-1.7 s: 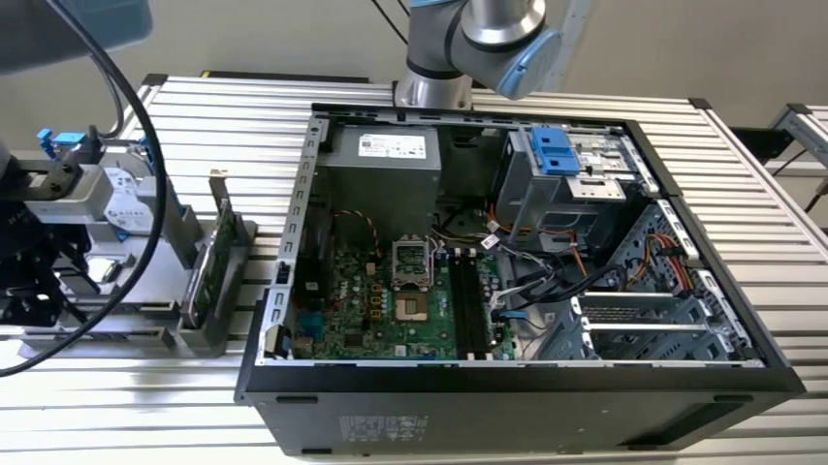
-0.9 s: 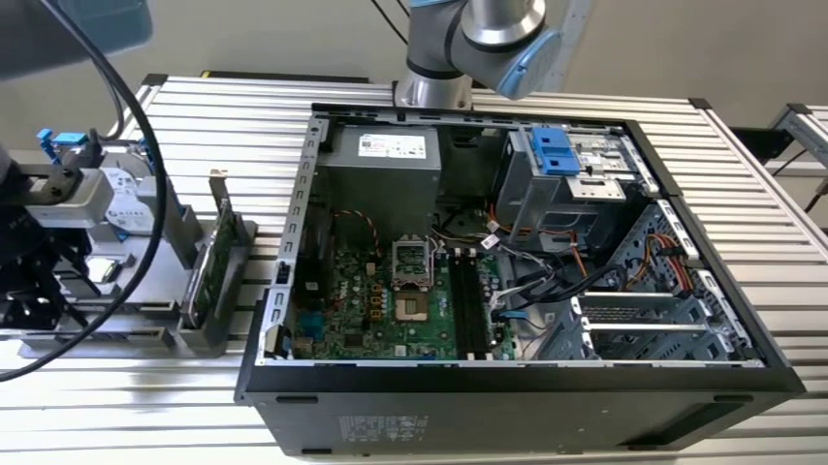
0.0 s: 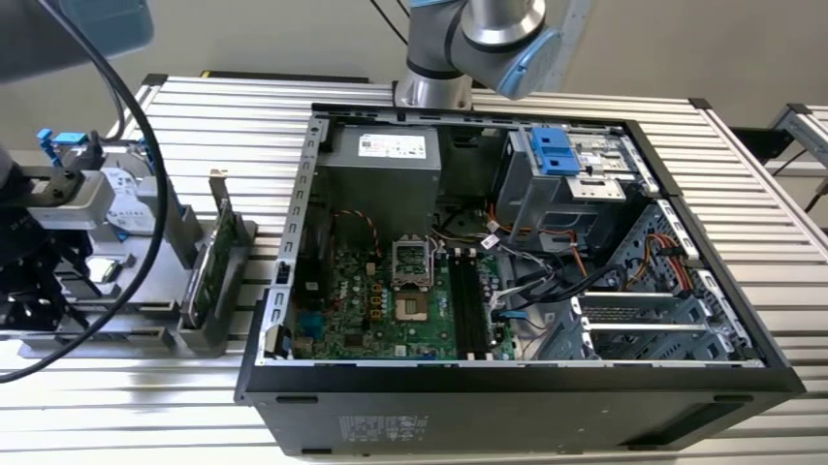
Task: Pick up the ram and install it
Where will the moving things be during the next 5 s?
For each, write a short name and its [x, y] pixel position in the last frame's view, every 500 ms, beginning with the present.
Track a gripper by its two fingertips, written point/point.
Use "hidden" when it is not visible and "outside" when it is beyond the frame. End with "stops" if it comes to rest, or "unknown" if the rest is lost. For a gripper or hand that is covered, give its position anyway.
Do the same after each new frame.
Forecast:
gripper: [65, 350]/[96, 275] [65, 351]/[96, 275] [66, 351]/[97, 276] [67, 352]/[98, 277] [69, 354]/[99, 279] [71, 356]/[101, 282] [73, 359]/[103, 285] [75, 362]/[105, 288] [77, 364]/[106, 290] stops

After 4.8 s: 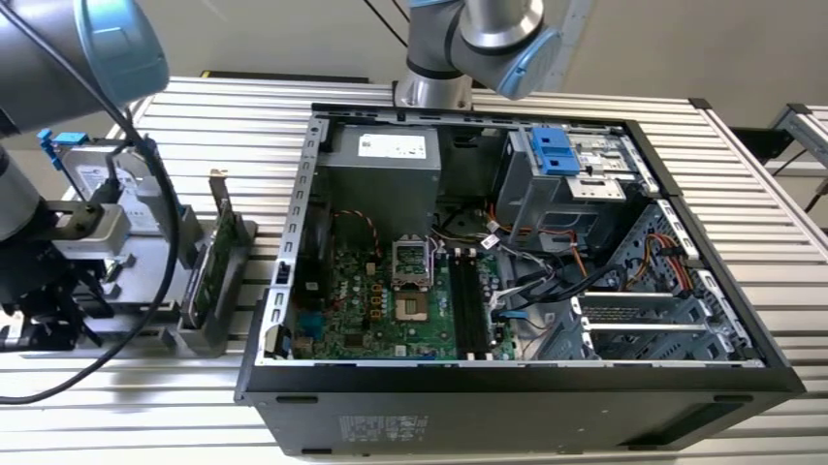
gripper: [80, 367]/[109, 294] [82, 369]/[111, 297] [85, 371]/[113, 299] [86, 373]/[114, 301] [87, 373]/[114, 301] [107, 341]/[107, 341] stops

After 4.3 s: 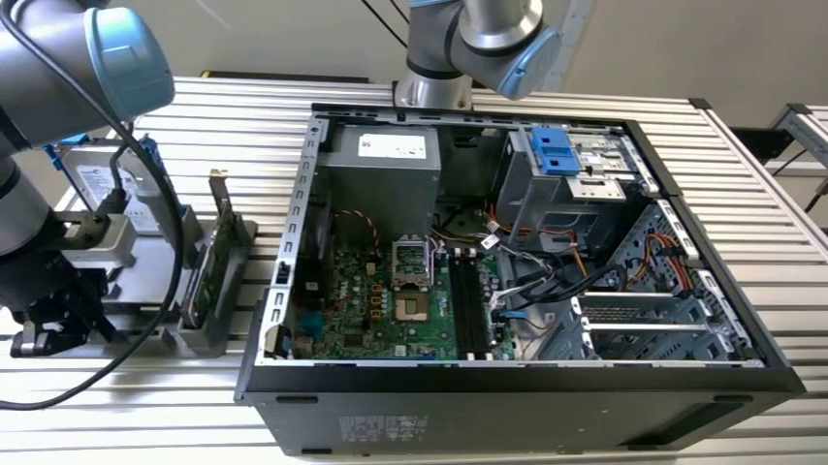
RAM stick: [98, 336] [97, 334] [95, 332] [93, 330] [91, 328] [91, 327] stops
gripper: [107, 341]/[107, 341] [105, 339]/[105, 339] [102, 336]/[102, 336] [99, 333]/[99, 333] [98, 332]/[98, 332] stops

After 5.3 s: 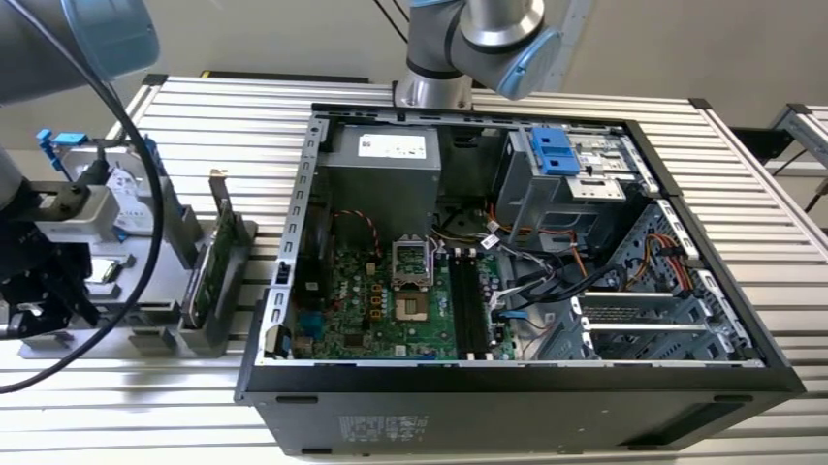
RAM stick: [85, 322] [83, 319] [81, 316] [78, 313] [74, 311] [71, 308] [69, 305] [67, 304] [64, 302] stops
gripper: [92, 327]/[92, 327] [88, 324]/[88, 324] [86, 321]/[86, 321] [84, 319]/[84, 319] [81, 317]/[81, 317] [79, 315]/[79, 315] [76, 313]/[76, 313] [75, 311]/[75, 311] stops

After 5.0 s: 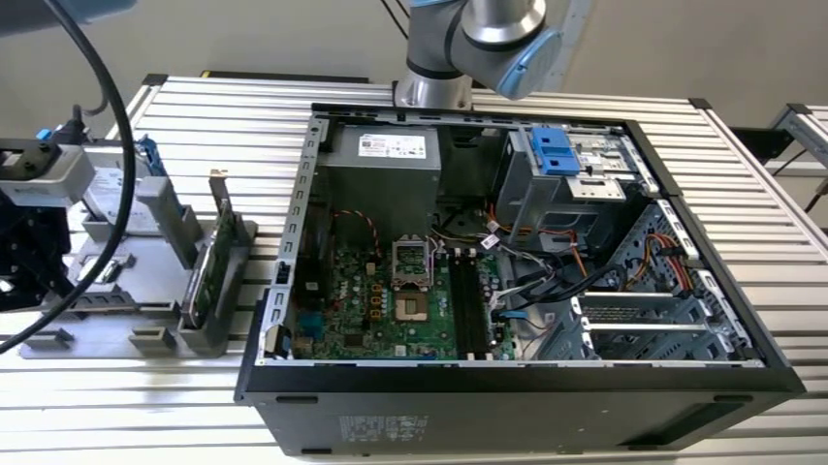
RAM stick: [60, 300] [58, 298] [56, 297] [54, 295] [52, 294] [50, 293] [50, 292] [49, 292] stops

